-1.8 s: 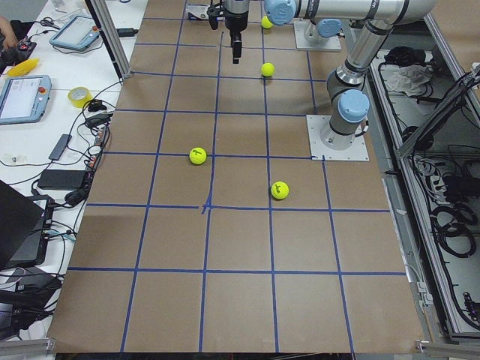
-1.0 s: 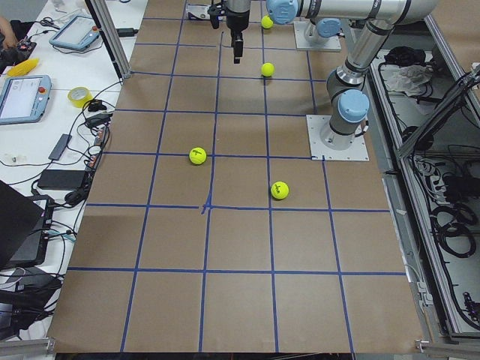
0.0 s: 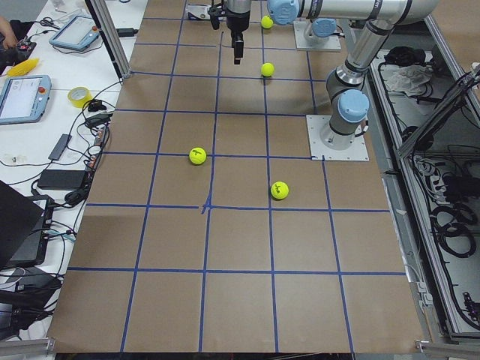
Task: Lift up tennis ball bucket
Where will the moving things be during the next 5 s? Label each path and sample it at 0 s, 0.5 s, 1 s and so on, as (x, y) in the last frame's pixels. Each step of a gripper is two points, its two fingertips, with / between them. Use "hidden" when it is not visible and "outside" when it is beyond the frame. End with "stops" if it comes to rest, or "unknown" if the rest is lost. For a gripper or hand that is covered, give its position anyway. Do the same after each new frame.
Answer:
clear tennis ball can with white label: (199, 12) (199, 12) (199, 12) (199, 12) (199, 12) (199, 12) (199, 15) (197, 30) (195, 54) (204, 71) (208, 76)
left gripper: outside outside outside (185, 16)/(187, 7) (186, 15)/(188, 8) (187, 15)/(189, 10) (187, 17)/(192, 19) (186, 33)/(197, 37) (185, 58)/(203, 61) (195, 76)/(213, 78) (199, 82)/(217, 83)
right gripper: (237, 65)/(241, 58) (234, 68)/(238, 61) (233, 70)/(237, 64) (233, 73)/(237, 66) (234, 72)/(237, 65) (234, 71)/(238, 64) (234, 71)/(238, 64) (233, 72)/(238, 65) (232, 75)/(236, 68) (231, 80)/(235, 73) (234, 82)/(238, 75)

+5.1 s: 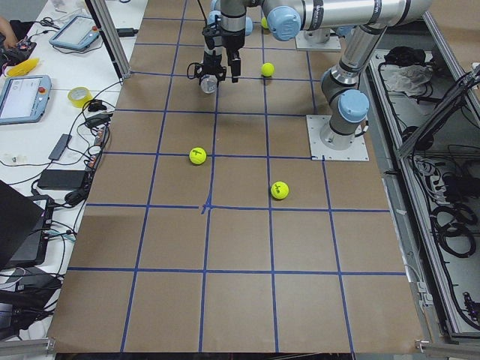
clear tennis ball can with white label: (209, 76) (208, 79) (208, 79) (208, 79) (208, 79) (208, 79) (203, 73) (196, 64) (190, 58) (190, 64) (189, 70)
left gripper: (199, 83)/(218, 84) (194, 63)/(213, 65) outside outside outside outside outside outside outside outside outside
right gripper: (235, 83)/(239, 76) (234, 83)/(237, 76) (227, 86)/(230, 79) (218, 90)/(220, 82) (210, 94)/(212, 86) (207, 97)/(209, 90) (202, 89)/(203, 82) (197, 76)/(196, 70) (192, 65)/(191, 59) (188, 62)/(189, 56) (185, 58)/(188, 52)

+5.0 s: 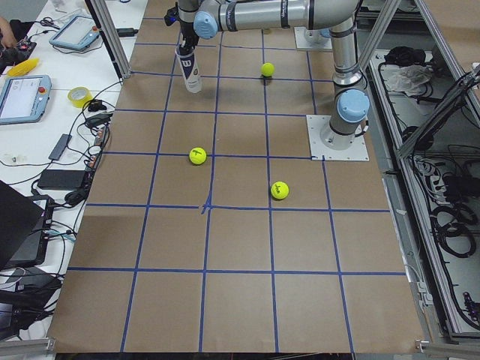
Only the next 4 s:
right gripper: (185, 58)/(187, 52) (185, 59)/(188, 53) (185, 61)/(188, 54) (186, 57)/(192, 48) (187, 53)/(196, 42) (188, 49)/(199, 36) (195, 55)/(200, 45) (201, 62)/(201, 55) (206, 67)/(205, 59)

